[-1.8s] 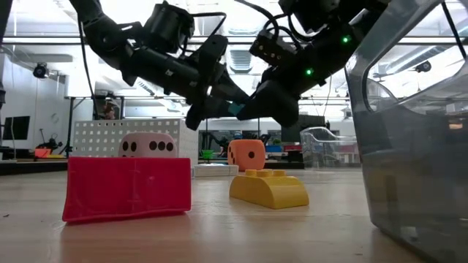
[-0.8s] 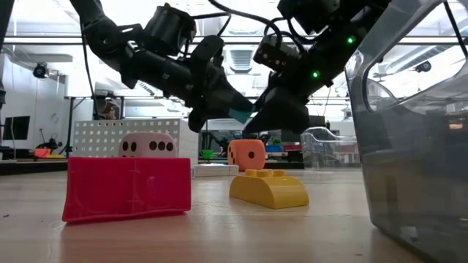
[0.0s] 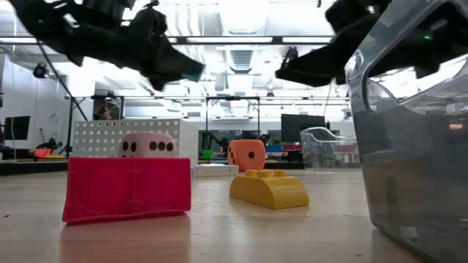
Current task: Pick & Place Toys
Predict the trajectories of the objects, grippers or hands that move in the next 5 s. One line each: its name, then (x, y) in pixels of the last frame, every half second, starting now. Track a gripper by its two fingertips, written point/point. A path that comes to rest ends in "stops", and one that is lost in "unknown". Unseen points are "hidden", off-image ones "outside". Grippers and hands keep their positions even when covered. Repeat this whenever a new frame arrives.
teal block: (193, 73) (173, 93) (164, 110) hidden hidden hidden hidden hidden hidden hidden hidden
yellow curved toy brick: (269, 189) (269, 189) (269, 189) (269, 189) (269, 189) (269, 189) (269, 189) (274, 189) (287, 182) stops
robot's left gripper: (201, 74)/(201, 70) (179, 95)/(182, 93) (166, 112)/(172, 108) (174, 101)/(184, 93) (192, 74)/(192, 59) (188, 72)/(187, 57) (186, 75)/(186, 60) (185, 77)/(184, 62) stops
robot's right gripper: (286, 69)/(275, 77) (315, 68)/(297, 81) (304, 86)/(287, 95) (295, 92)/(280, 100) (290, 90)/(277, 103) (264, 71)/(261, 104) (243, 110)/(258, 138) (265, 175)/(279, 176) (277, 185)/(284, 172) (292, 192)/(290, 178) (299, 192)/(296, 187)

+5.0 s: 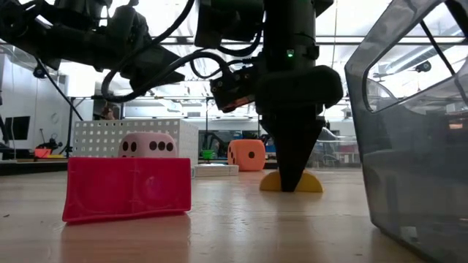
yellow curved toy brick: (291, 181) (247, 146) (169, 84) (170, 72) (193, 74) (216, 77) (221, 85) (225, 94) (228, 96) (231, 97) (224, 115)
robot's left gripper: (185, 78)/(185, 64) (185, 77)/(185, 64) (185, 76)/(184, 63) (184, 63)/(171, 48) (179, 49)/(156, 34) (198, 67)/(178, 70) (214, 71)/(200, 91) (234, 81)/(221, 107) (235, 83)/(230, 92) (233, 87)/(230, 94) (224, 104)/(221, 111)
robot's right gripper: (299, 192)/(296, 187) (268, 168)/(266, 165) (152, 72)/(155, 78) (195, 58)/(195, 64) (205, 54)/(202, 62) (215, 70)/(210, 81) (226, 89)/(221, 100) (224, 86)/(219, 97) (227, 89)/(222, 100) (227, 88)/(222, 99) (236, 60)/(219, 91)

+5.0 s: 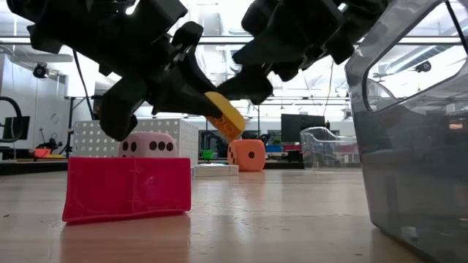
yellow curved toy brick: (224, 115) (220, 95) (213, 64) (189, 67) (173, 88) hidden hidden hidden hidden hidden hidden
robot's left gripper: (224, 104)/(221, 111) (223, 95)/(219, 100) (219, 54)/(216, 53) (190, 65)/(189, 63) (167, 95)/(170, 94) (157, 106)/(166, 103) (171, 93)/(181, 85) (189, 71)/(192, 59) (194, 49)/(196, 38) (196, 47)/(195, 33) (200, 85)/(204, 77)
robot's right gripper: (236, 60)/(219, 91) (264, 32)/(250, 50) (286, 69)/(276, 78) (293, 71)/(282, 78) (292, 73)/(281, 78) (290, 72)/(279, 77) (290, 71)/(279, 77) (290, 75)/(279, 81) (288, 77)/(278, 83) (286, 75)/(277, 81) (281, 86)/(274, 92)

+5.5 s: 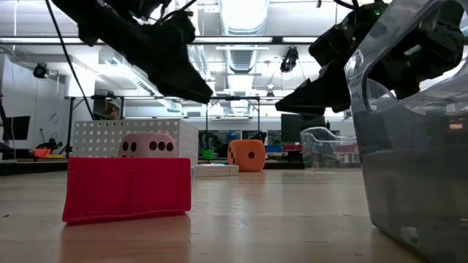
red toy brick: (128, 188) (128, 188) (128, 188) (126, 188) (125, 188) (148, 185) (193, 186) (220, 187) stops
robot's left gripper: (208, 101)/(210, 95) (181, 92)/(170, 63) (167, 119)/(146, 82) (155, 141)/(133, 113) (142, 189)/(111, 181) (135, 194)/(116, 201) (124, 198)/(123, 199) (151, 144)/(144, 145) (219, 106)/(164, 132) (236, 84)/(174, 104) (248, 137)/(173, 164)
robot's right gripper: (284, 103)/(277, 108) (283, 103)/(277, 108) (283, 105)/(276, 110) (286, 111)/(279, 116) stops

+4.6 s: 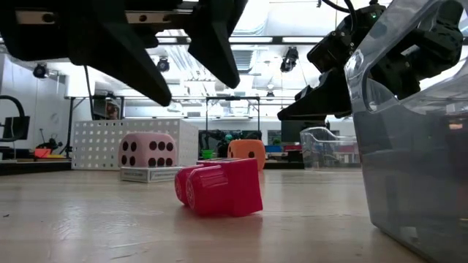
red toy brick: (220, 187) (222, 187) (223, 187) (231, 179) (251, 164) (239, 72) (206, 64) (188, 92) (173, 109) hidden hidden
robot's left gripper: (235, 84)/(171, 103) (253, 147)/(178, 175) (249, 187)/(175, 209) (236, 190)/(197, 203) (242, 184)/(208, 197) (260, 85)/(245, 81) (212, 73)/(212, 68) (188, 101)/(196, 99) (167, 119)/(179, 118) (171, 112)/(187, 108) (196, 80)/(207, 75)
robot's right gripper: (286, 113)/(279, 117) (286, 113)/(280, 118) (288, 116)/(281, 121) (288, 117)/(281, 121) (289, 117)/(282, 121) (289, 117)/(282, 121) (288, 115)/(281, 119) (288, 116)/(281, 120) (289, 117)/(282, 121) (289, 117)/(282, 121) (275, 106)/(271, 108)

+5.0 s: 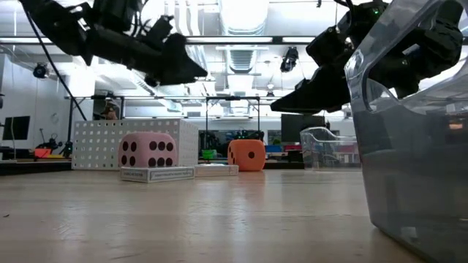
robot's left gripper: (196, 80)/(207, 75) (203, 60)/(205, 53) (200, 69)/(201, 63) stops
robot's right gripper: (275, 106)/(271, 108) (253, 109)/(252, 109) (255, 98)/(255, 95) (268, 111)/(267, 99) (268, 112)/(267, 108) (253, 131)/(251, 128) (248, 149)/(245, 144) (247, 147)/(247, 146) (269, 142)/(269, 142) (247, 110)/(247, 110) (252, 125)/(252, 123)

